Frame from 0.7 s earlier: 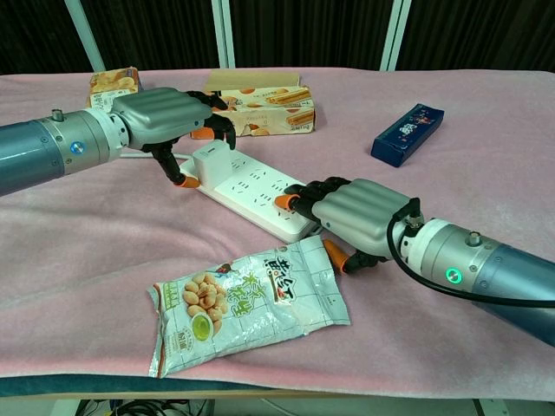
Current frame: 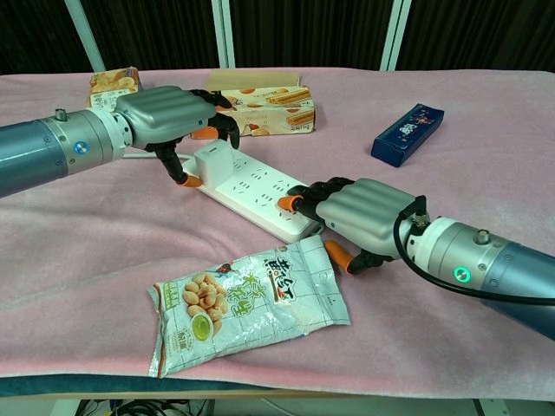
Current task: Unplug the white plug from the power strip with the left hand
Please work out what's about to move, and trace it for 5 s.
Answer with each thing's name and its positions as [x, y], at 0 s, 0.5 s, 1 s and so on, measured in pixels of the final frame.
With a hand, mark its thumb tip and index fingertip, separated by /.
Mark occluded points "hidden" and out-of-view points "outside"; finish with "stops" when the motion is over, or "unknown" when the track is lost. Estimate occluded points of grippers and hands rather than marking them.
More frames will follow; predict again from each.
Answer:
white plug: [214, 164] [214, 165] [215, 165] [217, 165] [217, 166] [217, 164] [219, 162] [220, 159] [219, 157] [219, 156] [221, 151]
left robot hand: [200, 183]/[234, 146] [206, 191]/[232, 154] [207, 191]/[233, 160] [207, 190]/[236, 165] [208, 192]/[237, 166] [207, 190]/[237, 166] [209, 185]/[237, 163] [208, 181]/[237, 160] [207, 179]/[235, 158] [208, 179]/[233, 154] [211, 175]/[231, 145]

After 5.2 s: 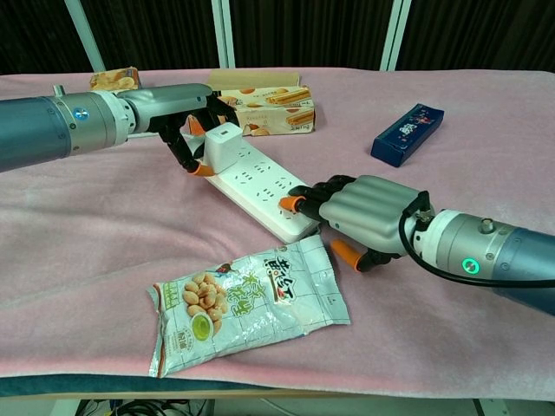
white plug: [223, 148] [233, 131] [238, 125] [249, 118] [247, 105] [219, 104] [142, 136] [67, 182] [61, 212] [71, 226] [71, 226]
white power strip: [256, 185] [257, 177] [258, 173] [254, 184] [253, 190] stops
left robot hand: [213, 172]/[231, 140] [223, 156]/[232, 125] [228, 150]/[233, 119] [241, 145]/[236, 119] [241, 135]/[227, 114] [208, 132]/[193, 112] [127, 161]/[112, 140] [48, 202]/[37, 181] [18, 226]/[62, 181] outside outside
right robot hand: [333, 243]/[281, 202] [335, 240]/[282, 199] [336, 239]/[283, 199] [334, 245]/[280, 206] [338, 238]/[284, 199] [360, 190]/[312, 147] [443, 154]/[402, 97] outside outside outside outside

